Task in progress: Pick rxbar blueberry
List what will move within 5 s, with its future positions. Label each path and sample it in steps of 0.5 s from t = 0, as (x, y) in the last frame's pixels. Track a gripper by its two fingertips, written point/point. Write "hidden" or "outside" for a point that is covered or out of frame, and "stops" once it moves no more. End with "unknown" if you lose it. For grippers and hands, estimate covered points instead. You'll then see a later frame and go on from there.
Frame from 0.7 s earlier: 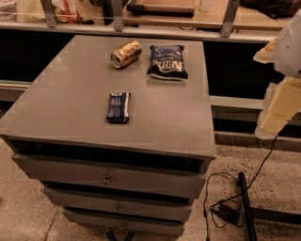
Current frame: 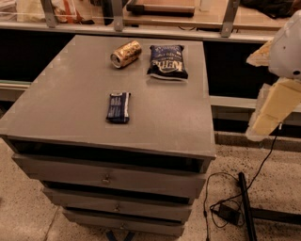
robot gripper: (252, 138)/(247, 61) (223, 145)/(232, 69) (194, 152)/(217, 77) (172, 151)/(207, 78) (160, 149)/(202, 80) (144, 152)/(192, 89) (124, 149)/(177, 92) (107, 145)/(162, 93) (95, 140)/(150, 95) (89, 134)/(142, 93) (89, 129)/(138, 95)

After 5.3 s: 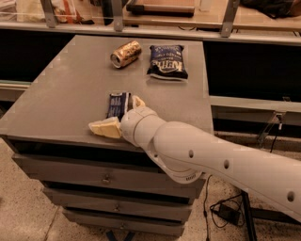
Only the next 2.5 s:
blue rxbar snack bar: (119, 108) (115, 109) (110, 110) (103, 100) (96, 87) (96, 83)
robot gripper: (90, 126)/(134, 97) (93, 120)/(124, 100) (99, 115)/(118, 104) (94, 104)/(110, 93) (90, 91)/(104, 79) (92, 87)/(105, 75)

